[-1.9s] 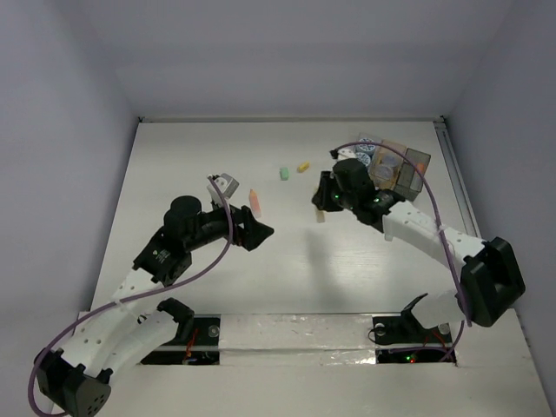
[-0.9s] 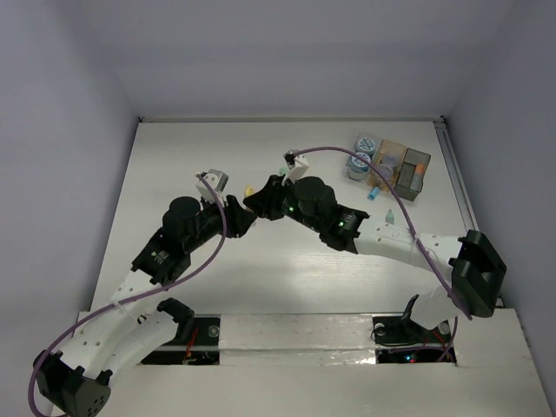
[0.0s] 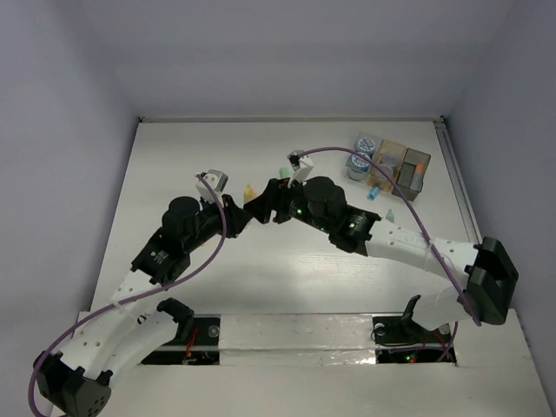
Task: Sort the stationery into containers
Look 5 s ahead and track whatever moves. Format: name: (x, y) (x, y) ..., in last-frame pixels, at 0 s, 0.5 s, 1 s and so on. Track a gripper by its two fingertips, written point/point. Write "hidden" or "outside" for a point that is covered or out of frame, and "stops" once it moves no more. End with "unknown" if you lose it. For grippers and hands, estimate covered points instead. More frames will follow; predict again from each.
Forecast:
yellow cap: hidden (303, 167) (303, 167) (303, 168) (313, 191) (313, 241) (325, 237) hidden hidden (320, 229) (320, 229)
robot's right gripper: (245, 203)/(260, 199) (302, 163)/(309, 164) (296, 158)/(314, 163) (298, 165)/(305, 167) (312, 190)/(315, 190) (309, 241)/(312, 240) (308, 236)/(324, 229) (307, 253)/(323, 248) (304, 249)/(325, 244) (307, 232)/(329, 229) (309, 224)/(332, 221)

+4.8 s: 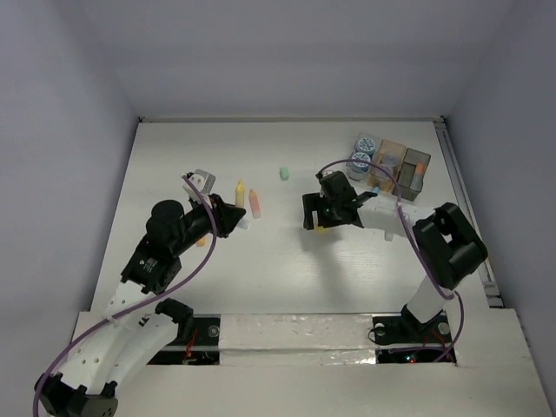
yellow highlighter body: (239, 198) (239, 198) (239, 198) (239, 198) (239, 198) (252, 202) (265, 206) stops
yellow cap: (320, 229) (320, 229) (320, 228) (320, 225) (320, 223) (303, 193) (287, 162) (277, 164) (271, 172) (267, 177) (265, 180)
robot's left gripper: (241, 207)/(243, 208) (240, 207)/(243, 208) (240, 207)/(243, 208) (240, 207)/(243, 208) (240, 207)/(243, 208) (252, 210)/(254, 211) (271, 215)/(271, 216) stops
robot's right gripper: (305, 225)/(327, 222) (312, 229)/(335, 228) (301, 229)/(323, 228) (306, 221)/(323, 220) (314, 221)/(321, 220) (304, 207)/(309, 206) (284, 151)/(284, 149) (269, 165)/(268, 163) (267, 169)/(266, 167) (263, 172)/(262, 170) (264, 180)/(261, 178)

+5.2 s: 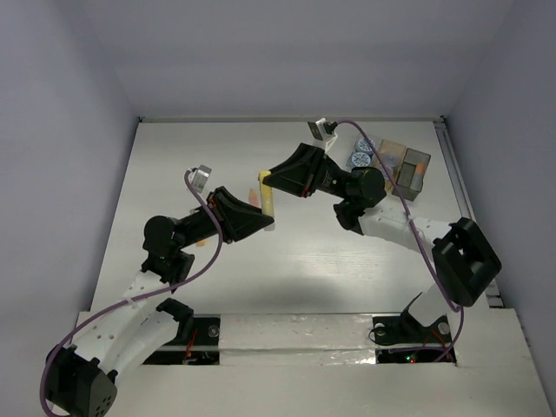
yellow highlighter body: (268, 207) (268, 214) (269, 213) (275, 213) (275, 229) (363, 168) (411, 165) (407, 175) hidden hidden hidden
yellow cap: (265, 182) (268, 189) (270, 189) (281, 189) (279, 208) (372, 149) (415, 155) (411, 167) hidden (409, 171) hidden
robot's left gripper: (272, 213)/(272, 215) (272, 219)/(272, 221) (273, 219)/(273, 221) (277, 217)/(277, 219) (271, 202)/(275, 210) (247, 211)/(266, 228) (246, 220)/(265, 241) stops
robot's right gripper: (262, 183)/(259, 181) (264, 192)/(261, 189) (263, 196)/(263, 193) (272, 197)/(272, 195) (275, 207)/(277, 204) (368, 148)/(371, 150) (420, 143)/(424, 145) (409, 155)/(425, 161) (390, 190)/(409, 199) (381, 221)/(399, 228) (386, 220)/(396, 223)

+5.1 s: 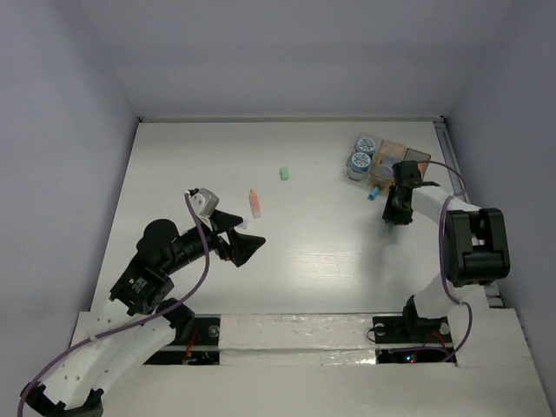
green highlighter body: (389, 225) (311, 216) (262, 206) (249, 208) (245, 207) (237, 201) stops
robot's left gripper: (244, 219)/(265, 238) (255, 222)/(274, 237) (241, 217)/(264, 225) (243, 217)/(255, 220) (250, 220)/(253, 220) (243, 212)/(246, 213) (238, 208)/(241, 209) stops
robot's right gripper: (388, 220)/(395, 222) (318, 207)/(323, 207) (258, 202)/(262, 201) (242, 208)/(246, 207) (241, 210)/(245, 209) (285, 171)/(295, 171) (280, 173)/(294, 169) (281, 173)/(285, 171) (303, 220)/(307, 217) (304, 232)/(319, 222) (288, 248)/(305, 240)

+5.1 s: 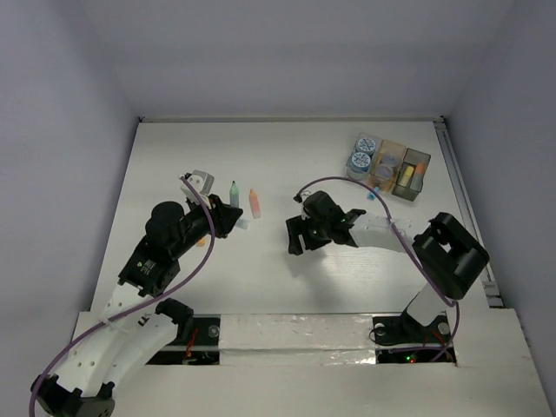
green highlighter body: (235, 199) (234, 199) (234, 199) (235, 199) (236, 200) (240, 202) (248, 206) (248, 206) (245, 204) stops
green cap: hidden hidden hidden (311, 225) (311, 225) (312, 225) (255, 165) (251, 170) (244, 177) (243, 178) (241, 183)
robot's left gripper: (237, 207)/(240, 208) (238, 208)/(241, 209) (237, 207)/(240, 208) (237, 207)/(240, 208) (237, 207)/(240, 208) (242, 209)/(245, 210) (252, 214)/(255, 215) (250, 212)/(253, 213) (248, 210)/(250, 211) stops
robot's right gripper: (288, 251)/(305, 245) (293, 236)/(312, 232) (297, 230)/(316, 226) (303, 226)/(318, 221) (305, 225)/(317, 221) (306, 220)/(312, 219) (263, 153)/(269, 152) (240, 170)/(246, 169) (241, 169)/(247, 168) (239, 170)/(245, 169) (239, 176)/(245, 174)

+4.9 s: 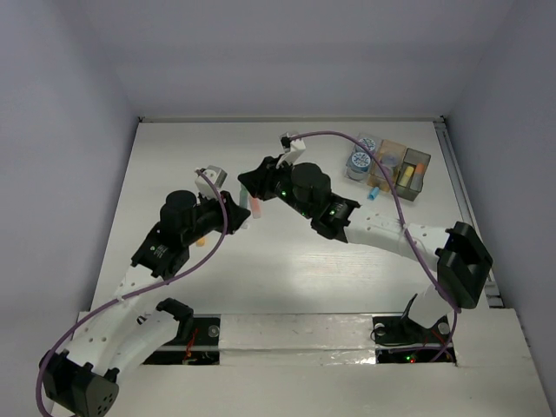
green highlighter body: (243, 204) (239, 205) (238, 221) (238, 235) (236, 239) (319, 176) (419, 169) (412, 172) hidden hidden (412, 175)
green cap: (242, 182) (236, 187) (237, 203) (238, 217) (237, 222) (326, 163) hidden (417, 162) hidden hidden (412, 162)
robot's left gripper: (246, 209)/(248, 210) (241, 209)/(244, 210) (239, 218)/(242, 219) (239, 242)/(241, 243) (238, 245)/(241, 246) (230, 206)/(253, 215) (240, 211)/(263, 227) (238, 212)/(262, 229) (237, 210)/(262, 226) (238, 210)/(263, 225) (212, 198)/(241, 208)
robot's right gripper: (239, 175)/(245, 173) (231, 182)/(236, 181) (230, 194)/(235, 193) (233, 221)/(238, 220) (234, 223)/(239, 223) (322, 157)/(328, 159) (431, 146)/(437, 150) (422, 150)/(428, 153) (406, 147)/(425, 155) (362, 191)/(376, 195) (272, 205)/(284, 199)

